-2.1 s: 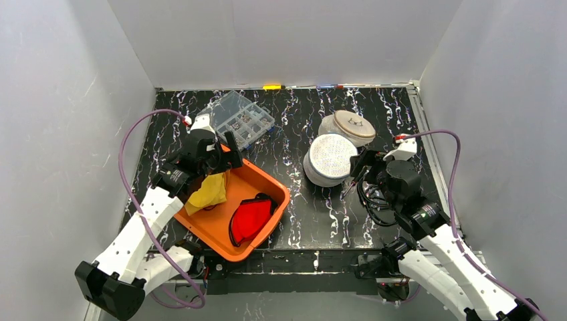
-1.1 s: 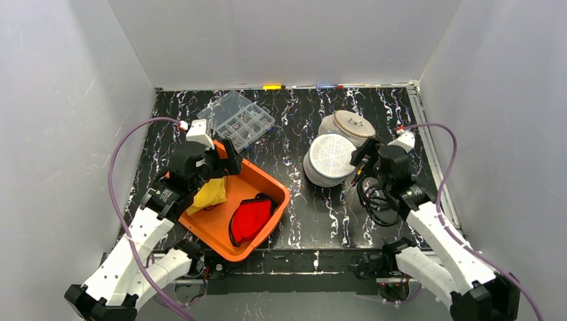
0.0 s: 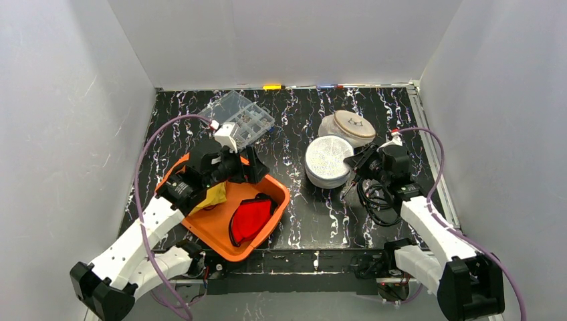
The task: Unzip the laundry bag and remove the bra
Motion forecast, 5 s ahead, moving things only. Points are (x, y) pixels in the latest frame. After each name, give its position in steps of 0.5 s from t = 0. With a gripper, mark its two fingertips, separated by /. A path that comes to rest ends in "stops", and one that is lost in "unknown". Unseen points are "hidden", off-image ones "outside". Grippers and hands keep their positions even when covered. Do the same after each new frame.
white mesh laundry bag: (330, 162) (333, 171) (330, 177) (332, 178) stops
orange plastic bin: (222, 200) (222, 200) (222, 200) (222, 200) (222, 200) (220, 198) (211, 190) (200, 179) (190, 164) stops
yellow garment: (203, 187) (203, 187) (203, 187) (203, 187) (203, 187) (201, 185) (195, 176) (188, 165) (179, 151) stops
red bra with black trim: (252, 219) (252, 219) (252, 219) (252, 219) (252, 219) (249, 218) (237, 211) (224, 201) (210, 188) (209, 191) hidden
robot's left gripper: (246, 164)/(268, 170) (281, 181)/(303, 181) (290, 194)/(313, 190) (237, 191)/(266, 188) (206, 196)/(235, 194) (197, 196)/(226, 193) (191, 192)/(220, 190) (188, 188)/(218, 186) (185, 188)/(215, 185) (189, 187)/(220, 184) (246, 169)/(274, 179)
robot's right gripper: (346, 159)/(348, 160) (345, 167)/(346, 168) (343, 174)/(348, 180) (340, 166)/(358, 172) (290, 200)/(306, 194) (275, 198)/(293, 195) (269, 192)/(273, 192) (250, 178)/(255, 179) (237, 171)/(245, 174) (237, 167)/(258, 168) (321, 160)/(346, 157)

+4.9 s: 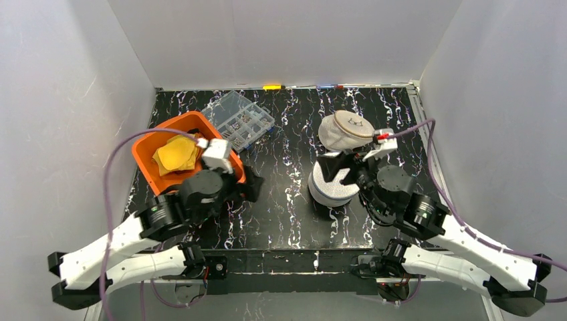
white mesh laundry bag: (335, 180) (335, 180) (335, 180) (335, 180) (333, 181) (319, 189) (312, 203) (310, 209) (310, 209) (311, 208) (313, 203)
robot's left gripper: (234, 170)/(263, 178) (289, 173)/(309, 177) (303, 184)/(318, 183) (309, 181)/(316, 181) (311, 183)/(314, 184) (297, 182)/(298, 182) (296, 193)/(296, 194) (293, 197)/(294, 198) (293, 197)/(294, 198) (293, 196)/(293, 197) (277, 180)/(295, 185)
robot's right gripper: (317, 156)/(341, 153) (328, 180)/(353, 179) (328, 176)/(351, 179) (324, 169)/(350, 171) (344, 143)/(369, 151) (339, 161)/(363, 164) (328, 185)/(348, 184) (326, 197)/(342, 193) (326, 202)/(340, 200) (329, 203)/(331, 203) (327, 199)/(327, 199)

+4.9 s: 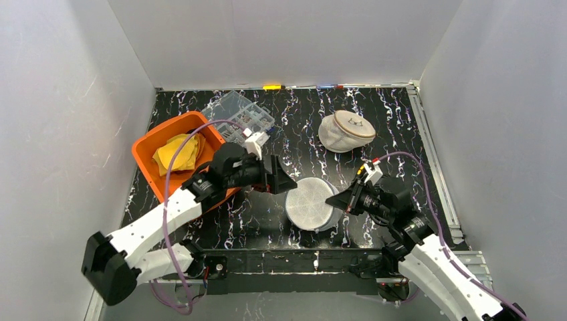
white mesh laundry bag: (312, 204) (318, 194) (322, 187) (324, 189) (325, 191) (325, 192) (325, 192) (322, 194) (293, 190) (280, 186) (278, 187)
robot's left gripper: (279, 179)/(296, 186) (276, 204)/(295, 201) (269, 200)/(288, 191) (279, 205)/(297, 196) (290, 203)/(308, 195) (296, 195)/(308, 188) (301, 196)/(307, 192) (301, 194)/(302, 193) (284, 183)/(286, 183) (268, 176)/(270, 175) (265, 181)/(267, 180)
robot's right gripper: (327, 199)/(327, 199) (332, 190)/(332, 190) (333, 179)/(333, 179) (336, 184)/(336, 184) (337, 188)/(337, 188) (338, 189)/(338, 189) (338, 191)/(338, 191) (337, 191)/(346, 201) (340, 185)/(355, 189) (313, 182)/(334, 180) (302, 193)/(318, 187)

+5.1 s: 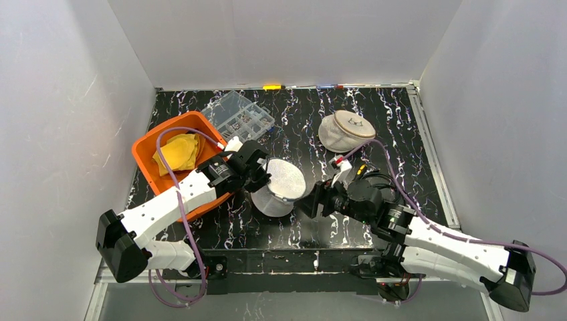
white mesh laundry bag: (278, 188) (278, 189) (279, 190) (279, 191) (280, 191) (280, 192) (280, 192) (280, 192) (292, 190) (305, 188) (306, 189)
robot's left gripper: (266, 182)/(268, 181) (266, 183)/(267, 182) (266, 184)/(267, 183) (266, 184)/(268, 183) (267, 185)/(268, 183) (267, 185)/(268, 184) (267, 185)/(269, 183) (268, 184)/(269, 183) (272, 184)/(274, 183) (291, 179)/(293, 179) (285, 181)/(304, 179)
robot's right gripper: (294, 202)/(308, 195) (285, 207)/(296, 202) (282, 202)/(291, 199) (282, 202)/(291, 199) (283, 201)/(289, 199) (284, 199)/(287, 198) (286, 198)/(287, 197) (288, 199)/(288, 199) (302, 202)/(302, 202) (316, 207)/(316, 207) (313, 210)/(313, 210)

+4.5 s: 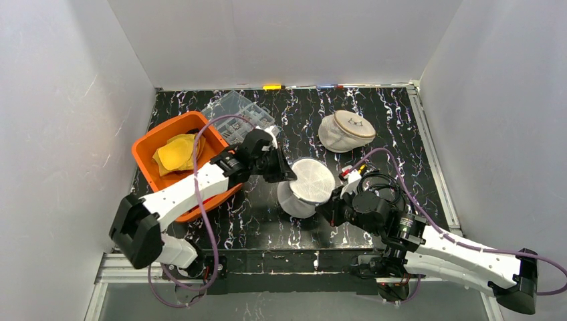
robot's left gripper: (294, 178)/(295, 178) (282, 183)/(302, 181) (282, 206)/(299, 200) (286, 205)/(298, 199) (289, 200)/(290, 199) (291, 188)/(292, 188) (298, 185)/(300, 185) (290, 185)/(305, 184) (277, 204)/(293, 198) (285, 211)/(299, 204) (283, 203)/(296, 197)
robot's right gripper: (316, 207)/(316, 207) (312, 210)/(312, 210) (304, 210)/(304, 210) (299, 211)/(299, 211) (299, 213)/(299, 213) (314, 207)/(314, 207) (323, 209)/(323, 209) (322, 211)/(322, 211) (311, 212)/(311, 212) (301, 211)/(301, 211) (301, 210)/(301, 210)

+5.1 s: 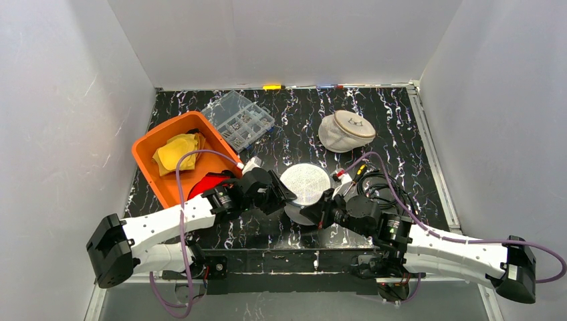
white mesh laundry bag: (306, 193) (305, 195) (301, 192) (307, 195) (303, 195) (299, 196) (296, 197) (294, 198) (292, 199) (311, 185) (311, 192)
robot's left gripper: (284, 203)/(294, 198) (288, 197)/(289, 197) (290, 183)/(291, 183) (295, 190)/(296, 190) (272, 189)/(290, 189) (268, 212)/(288, 207) (279, 210)/(296, 202) (282, 206)/(290, 202) (285, 199)/(286, 198) (300, 182)/(301, 182) (299, 191)/(305, 191)
robot's right gripper: (301, 210)/(301, 210) (307, 212)/(307, 212) (322, 206)/(322, 206) (321, 217)/(321, 217) (315, 215)/(315, 215) (306, 217)/(306, 217) (299, 216)/(299, 216) (298, 217)/(298, 217) (310, 213)/(310, 213) (324, 209)/(324, 209) (320, 218)/(320, 218)

